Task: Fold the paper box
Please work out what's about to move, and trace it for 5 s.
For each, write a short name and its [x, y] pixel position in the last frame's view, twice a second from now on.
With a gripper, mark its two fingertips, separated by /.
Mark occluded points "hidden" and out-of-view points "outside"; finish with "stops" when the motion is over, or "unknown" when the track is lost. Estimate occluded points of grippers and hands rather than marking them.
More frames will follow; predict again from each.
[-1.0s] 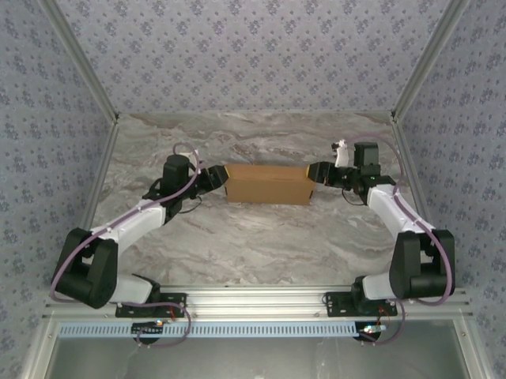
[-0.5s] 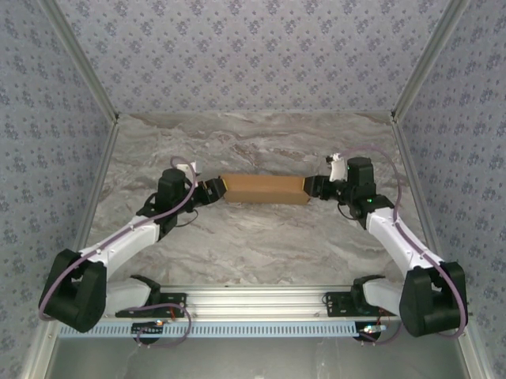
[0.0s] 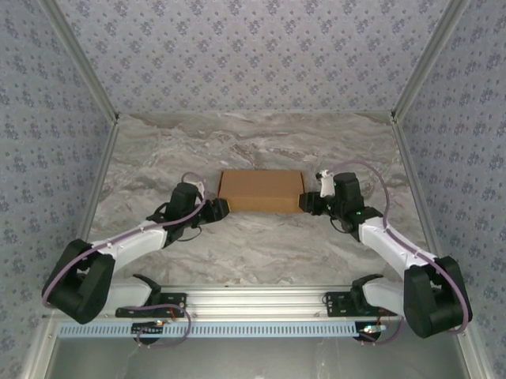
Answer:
brown cardboard box: [261, 191] [264, 191] [263, 187] [262, 181] stops
robot's left gripper: [218, 209]/[228, 206] [220, 207]/[235, 204] [217, 194]/[234, 191] [220, 184]/[236, 179] [202, 174]/[221, 170] [147, 177]/[176, 172] [144, 191]/[171, 187] [145, 184]/[172, 182] stops
robot's right gripper: [298, 198]/[305, 198] [298, 200]/[311, 200] [298, 189]/[312, 190] [291, 176]/[303, 178] [312, 155]/[331, 158] [344, 161]/[375, 165] [351, 190]/[380, 195] [344, 183]/[372, 185] [338, 182]/[365, 183] stops

